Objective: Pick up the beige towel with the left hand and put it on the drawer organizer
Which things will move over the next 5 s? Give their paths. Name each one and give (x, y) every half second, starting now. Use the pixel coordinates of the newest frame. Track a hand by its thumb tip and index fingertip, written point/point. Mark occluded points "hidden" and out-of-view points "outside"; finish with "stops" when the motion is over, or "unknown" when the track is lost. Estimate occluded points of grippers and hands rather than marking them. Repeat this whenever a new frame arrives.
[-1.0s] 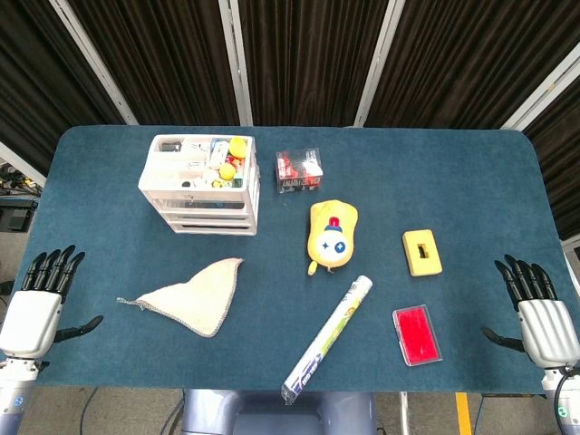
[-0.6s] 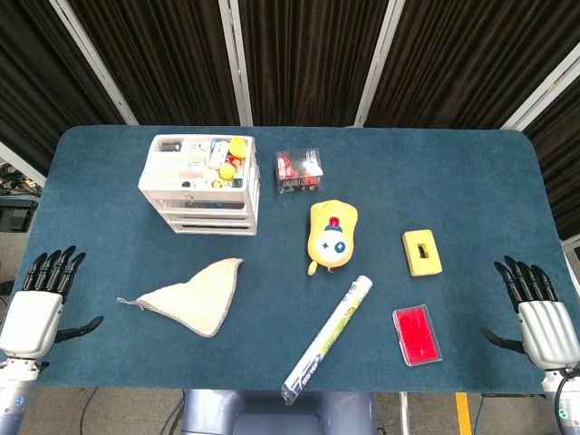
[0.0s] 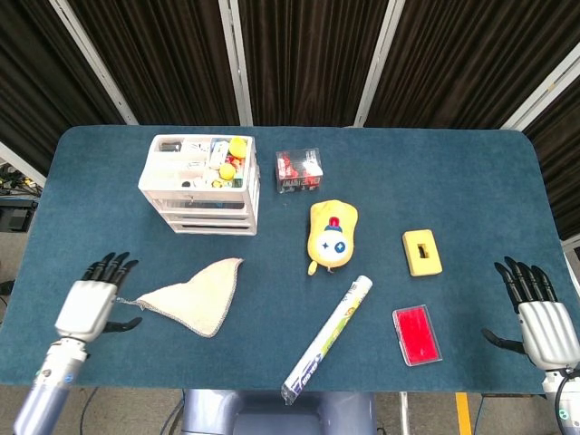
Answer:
beige towel: (196, 297) (196, 297) (195, 295) (204, 282) (225, 264) (247, 251) (267, 242) (275, 235) (271, 226) (269, 221) (269, 221)
left hand: (141, 319)/(138, 261) (185, 322)/(185, 269) (197, 308)/(196, 288) (205, 289)/(210, 272) (226, 277)/(236, 270) (249, 271)/(260, 270) (268, 261)/(278, 262) (276, 253)/(286, 253) (273, 243)/(283, 243) (271, 238)/(281, 238) (271, 238)/(281, 238)

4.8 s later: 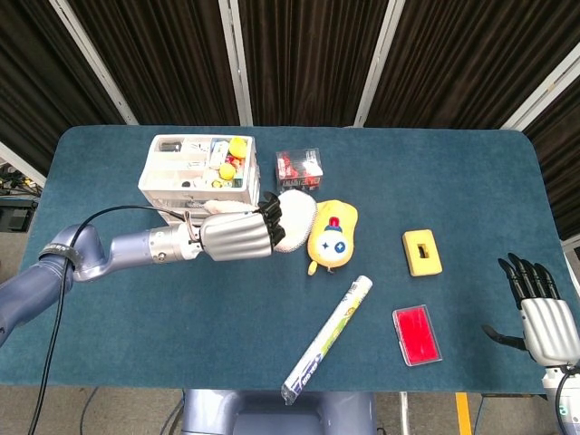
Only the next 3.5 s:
beige towel: (269, 220) (268, 222) (267, 219) (267, 219) (270, 222) (259, 228) (240, 245) (229, 256)
left hand: (271, 237)/(281, 237) (270, 239)/(281, 239) (269, 236)/(280, 236) (270, 235)/(281, 235) (274, 238)/(284, 237) (268, 239)/(285, 228) (254, 256)/(279, 247) (234, 282)/(262, 278)

